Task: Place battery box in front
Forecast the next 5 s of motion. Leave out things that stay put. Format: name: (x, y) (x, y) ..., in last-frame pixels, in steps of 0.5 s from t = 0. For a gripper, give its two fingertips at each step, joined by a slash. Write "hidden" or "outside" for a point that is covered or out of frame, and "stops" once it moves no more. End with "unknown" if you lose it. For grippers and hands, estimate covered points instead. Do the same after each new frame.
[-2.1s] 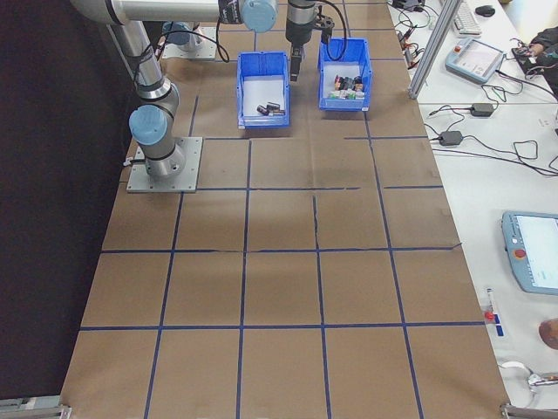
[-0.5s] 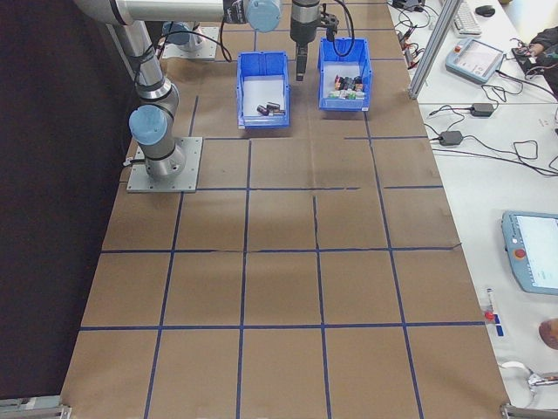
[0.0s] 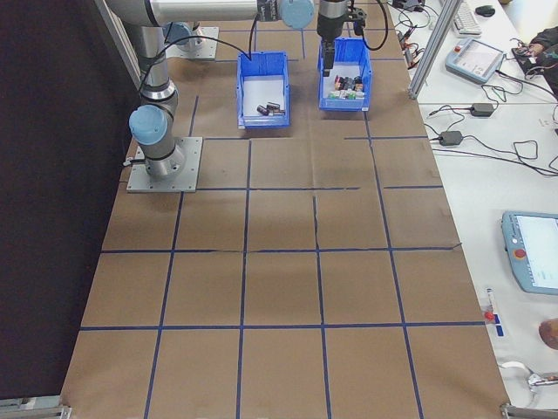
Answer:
blue bin with batteries: (263, 91) (263, 91) (263, 91) (263, 91) (263, 91) (263, 91) (263, 91) (263, 91) (263, 91) (263, 91) (277, 79)
blue bin with colorful buttons: (344, 75) (344, 75) (344, 75) (344, 75) (344, 75) (344, 75) (344, 75) (347, 75) (353, 74) (358, 72) (354, 94)
robot's left gripper: outside outside/(286, 5) (249, 12)/(264, 21) (229, 28)/(249, 34) (222, 45)/(243, 50) (225, 61)/(247, 63) (225, 66)/(247, 68) (225, 70)/(246, 73) (226, 74)/(245, 77) (238, 83)/(238, 83) (252, 76)/(252, 76)
robot's right gripper: (326, 58)/(327, 75) (336, 36)/(344, 52) (329, 32)/(348, 42) (321, 39)/(343, 42) (319, 45)/(341, 44) (311, 53)/(331, 54) (312, 62)/(325, 62) (321, 63)/(321, 63) (326, 60)/(326, 60) (334, 57)/(334, 57) (338, 72)/(338, 72)

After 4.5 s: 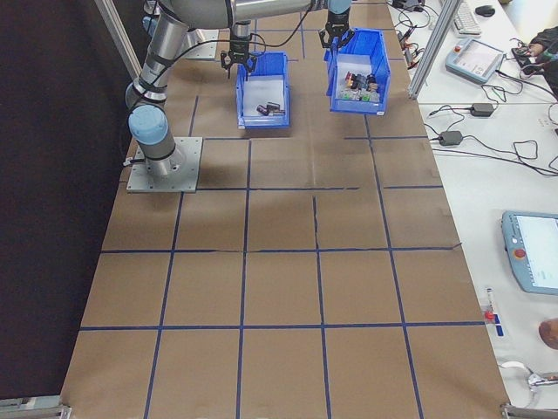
blue bin with batteries: (263, 91) (277, 79) (291, 67) (306, 60) (323, 68) (339, 76) (351, 82) stops
blue bin with colorful buttons: (358, 72) (354, 95) (350, 117) (344, 134) (335, 138) (325, 141) (312, 144) (290, 141) (280, 131) (279, 116) (278, 101)
robot's left gripper: (238, 83)/(238, 83) (253, 76)/(253, 76) (274, 56)/(274, 56) (301, 45)/(301, 45) (326, 60)/(326, 60) (327, 70)/(340, 69) (326, 66)/(341, 64) (318, 41)/(339, 40) (304, 2)/(319, 9) outside outside
robot's right gripper: (334, 58)/(334, 58) (337, 73)/(337, 73) (328, 101)/(328, 101) (317, 121)/(317, 121) (306, 128)/(306, 128) (297, 130)/(297, 130) (284, 130)/(284, 130) (263, 128)/(263, 128) (254, 117)/(254, 117) (250, 106)/(250, 106) (253, 90)/(253, 90)

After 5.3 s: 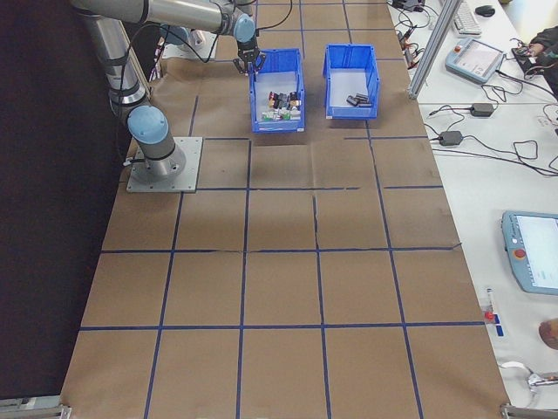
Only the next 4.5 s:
robot's right gripper: (254, 82)/(254, 82) (255, 84)/(255, 84) (244, 83)/(265, 80) (248, 79)/(269, 76) (256, 72)/(278, 71) (270, 72)/(290, 76) (286, 68)/(301, 80) (306, 62)/(310, 79) (309, 64)/(307, 82) (306, 69)/(303, 86)

